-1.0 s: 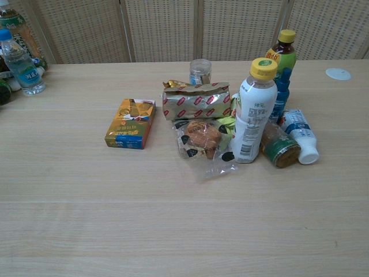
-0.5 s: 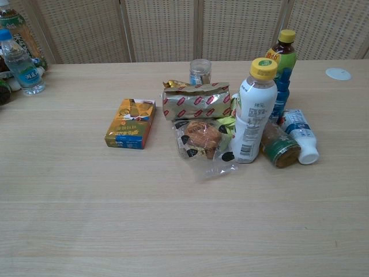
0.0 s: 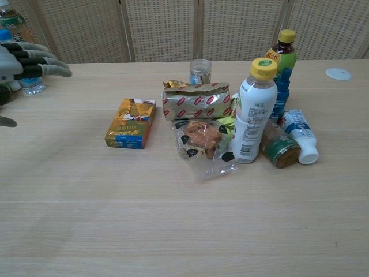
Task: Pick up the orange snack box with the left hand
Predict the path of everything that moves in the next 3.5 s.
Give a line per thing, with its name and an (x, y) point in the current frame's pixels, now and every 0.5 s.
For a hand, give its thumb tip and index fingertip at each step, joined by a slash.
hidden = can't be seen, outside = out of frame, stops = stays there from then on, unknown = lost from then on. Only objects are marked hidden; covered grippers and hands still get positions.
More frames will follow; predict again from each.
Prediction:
orange snack box: (131, 123) (131, 123) (131, 123) (131, 123) (134, 122) (132, 106) (125, 51) (115, 1)
five-fingered robot hand: (16, 124)/(72, 74) (68, 131)/(125, 98) (98, 135)/(155, 113) (101, 141)/(158, 122) (110, 143)/(155, 126) (113, 129)/(155, 111) (105, 77)/(153, 55) (96, 28)/(148, 1)

